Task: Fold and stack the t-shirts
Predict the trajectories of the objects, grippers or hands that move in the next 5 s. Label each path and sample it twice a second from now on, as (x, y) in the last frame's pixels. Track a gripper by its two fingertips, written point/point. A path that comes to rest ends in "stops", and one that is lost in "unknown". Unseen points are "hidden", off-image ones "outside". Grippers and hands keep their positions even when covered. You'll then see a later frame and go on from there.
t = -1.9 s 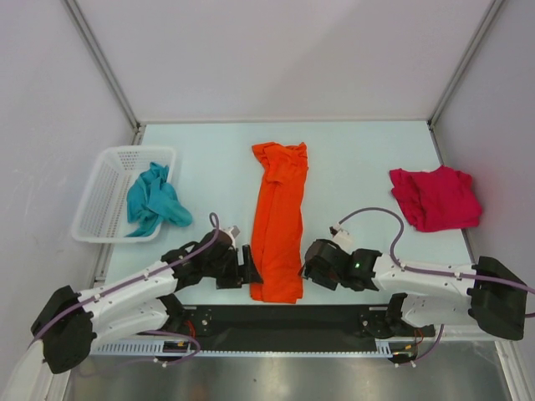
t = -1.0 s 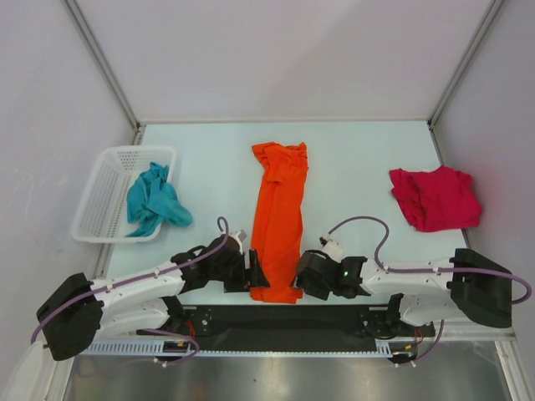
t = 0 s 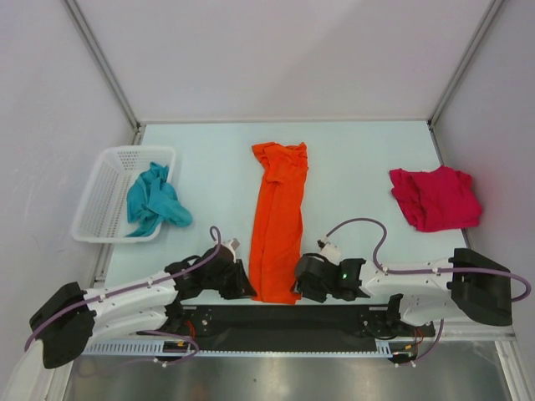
robot's left gripper: (252, 295)/(256, 294) (252, 294)/(266, 290) (259, 293)/(272, 290) (263, 294)/(263, 294) (258, 288)/(258, 288) (250, 299)/(250, 299) (267, 270)/(267, 270) (272, 243)/(272, 243) (270, 237)/(274, 236) (265, 234)/(275, 231) (265, 226)/(274, 223)
robot's right gripper: (292, 290)/(303, 294) (290, 291)/(301, 295) (287, 290)/(296, 294) (293, 292)/(293, 292) (289, 297)/(289, 297) (283, 312)/(283, 312) (295, 267)/(295, 267) (297, 238)/(297, 238) (296, 236)/(297, 236) (291, 225)/(294, 225) (293, 218)/(295, 218)

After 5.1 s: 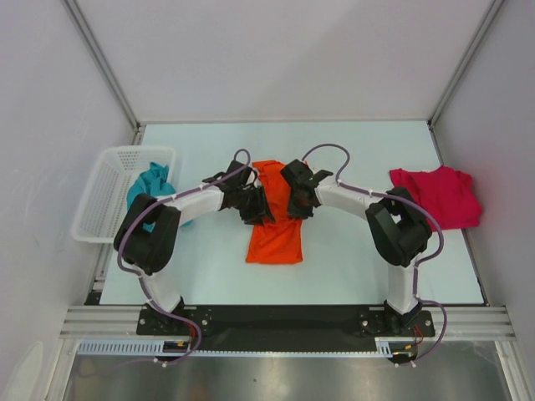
robot's left gripper: (266, 223)/(274, 221) (267, 209)/(275, 205) (265, 210)/(273, 207) (257, 209)/(268, 204) (254, 204)/(265, 199) (254, 214)/(265, 210) (256, 213)/(266, 208) (257, 221)/(268, 217) (253, 212)/(263, 208) (239, 226)/(251, 222) (238, 245)/(249, 242)
robot's right gripper: (293, 218)/(295, 218) (293, 212)/(295, 212) (296, 208)/(299, 209) (299, 194)/(303, 195) (291, 209)/(295, 210) (286, 212)/(289, 212) (292, 221)/(295, 221) (293, 220)/(296, 220) (295, 215)/(298, 215) (297, 247)/(302, 247) (298, 255)/(303, 255)

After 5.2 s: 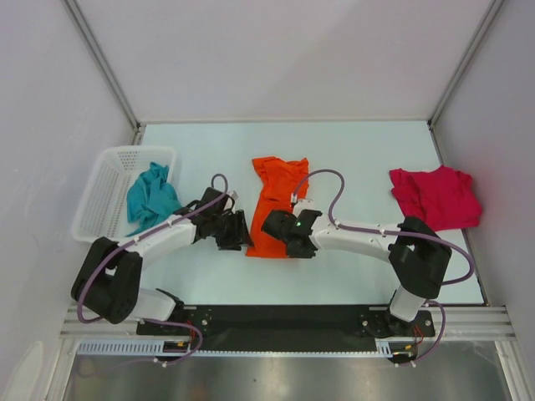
orange t-shirt: (278, 207) (278, 207) (278, 207) (278, 208) (278, 208) (277, 213) (275, 226) (268, 249) (268, 244) (272, 238) (275, 232)
robot's left gripper: (241, 248)/(253, 246) (244, 248)/(256, 246) (246, 245)/(258, 243) (246, 245)/(258, 243) (248, 247)/(259, 245) (257, 249)/(257, 249) (249, 257)/(249, 257) (232, 275)/(232, 275) (239, 251)/(239, 251) (269, 208)/(269, 208) (267, 206)/(267, 206)
robot's right gripper: (297, 253)/(303, 253) (294, 249)/(299, 250) (294, 247)/(299, 247) (293, 252)/(298, 252) (292, 253)/(297, 253) (293, 254)/(293, 254) (289, 279)/(289, 279) (278, 305)/(278, 305) (287, 269)/(287, 269) (308, 223)/(308, 223) (307, 217)/(307, 217)

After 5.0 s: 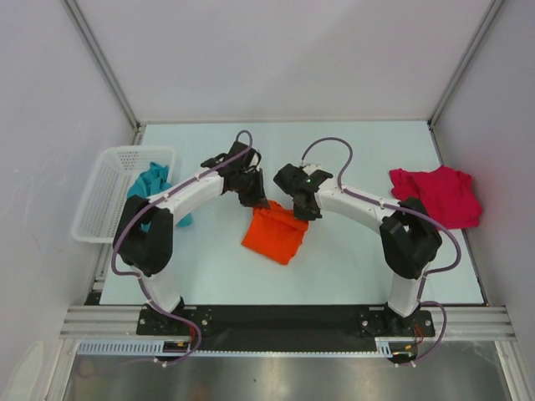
orange t-shirt: (275, 232) (273, 226) (274, 221) (271, 217) (269, 213) stops
robot's left gripper: (268, 207)/(268, 207) (262, 203)/(262, 203) (260, 201)/(260, 201) (255, 192)/(255, 192) (252, 196)/(252, 196) (252, 197)/(252, 197) (252, 195)/(252, 195) (241, 199)/(261, 192) (237, 193)/(258, 186) (241, 209)/(263, 204) (247, 213)/(268, 208)
robot's right gripper: (308, 218)/(308, 218) (303, 205)/(303, 205) (300, 193)/(300, 193) (296, 190)/(296, 190) (294, 182)/(294, 182) (291, 181)/(291, 181) (291, 176)/(295, 176) (292, 177)/(295, 177) (288, 171)/(292, 171) (287, 197)/(291, 196) (288, 197)/(292, 197)

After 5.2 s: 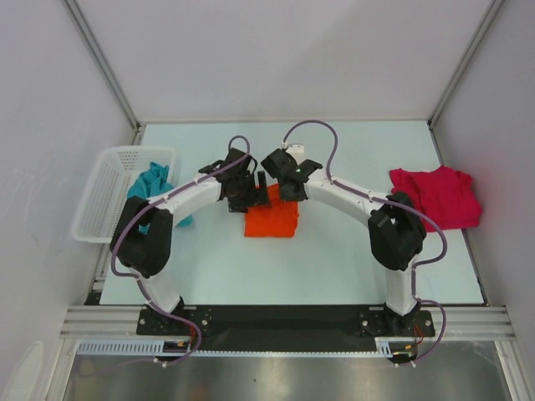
robot's left gripper: (248, 211)/(270, 206) (249, 204)/(270, 199) (245, 198)/(266, 192) (242, 197)/(263, 191) (239, 194)/(260, 187) (230, 198)/(251, 190) (227, 192)/(248, 184) (212, 201)/(238, 199) (202, 221)/(229, 222) (202, 220)/(229, 220) (207, 218)/(234, 218)
robot's right gripper: (291, 196)/(294, 196) (289, 191)/(293, 191) (286, 177)/(289, 177) (289, 178)/(292, 178) (286, 177)/(289, 177) (299, 192)/(302, 192) (297, 197)/(301, 197) (281, 226)/(287, 225) (277, 231)/(284, 230) (279, 224)/(287, 223) (284, 218)/(293, 218)

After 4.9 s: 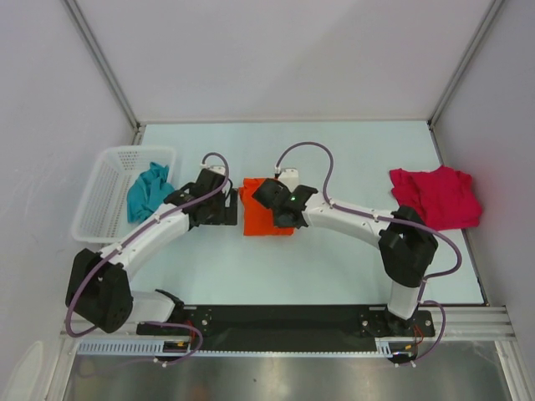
robot's left gripper: (206, 218)/(233, 219) (208, 216)/(235, 217) (221, 219)/(248, 221) (226, 222)/(252, 223) (233, 227)/(258, 228) (232, 224)/(257, 225) (234, 204)/(260, 205) (223, 191)/(249, 195) (235, 194)/(257, 186) (239, 180)/(250, 165) (237, 203)/(250, 187)
robot's right gripper: (283, 220)/(291, 220) (286, 216)/(294, 216) (285, 219)/(294, 218) (287, 223)/(296, 223) (290, 227)/(299, 227) (291, 223)/(300, 223) (289, 205)/(299, 205) (295, 199)/(306, 198) (309, 199)/(320, 200) (313, 174)/(321, 180) (301, 182)/(309, 189)

